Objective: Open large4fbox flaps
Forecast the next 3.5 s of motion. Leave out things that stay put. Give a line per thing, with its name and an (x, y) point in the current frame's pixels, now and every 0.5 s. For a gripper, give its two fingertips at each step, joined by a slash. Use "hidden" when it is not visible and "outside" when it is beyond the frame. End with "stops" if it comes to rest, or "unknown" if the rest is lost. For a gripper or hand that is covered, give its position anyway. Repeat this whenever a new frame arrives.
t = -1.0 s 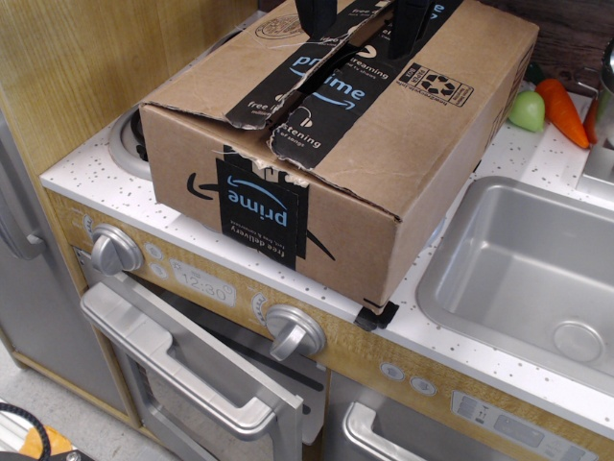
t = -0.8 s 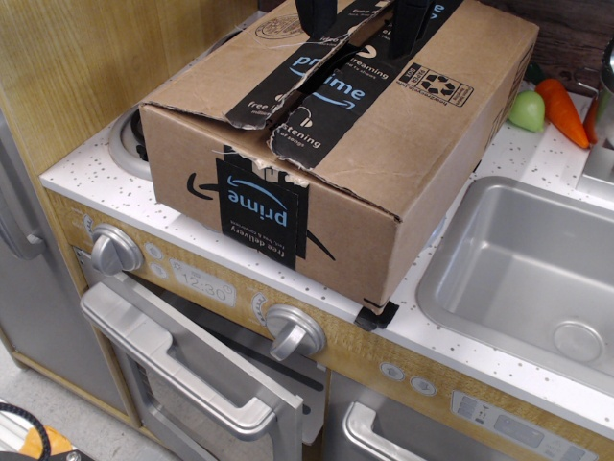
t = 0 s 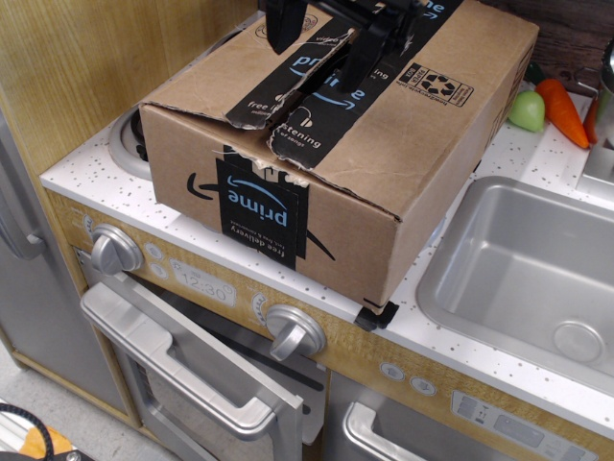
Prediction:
cardboard Amazon Prime box: (342, 137) (342, 137) (342, 137) (340, 136) (330, 128) (324, 123) stops
black robot gripper: (278, 53)/(345, 91) (261, 72)/(318, 119) (248, 76)/(294, 133) (217, 60)/(255, 114) (158, 0)/(186, 49) (122, 0)/(149, 16) (86, 0)/(114, 25) (94, 19)/(122, 53)

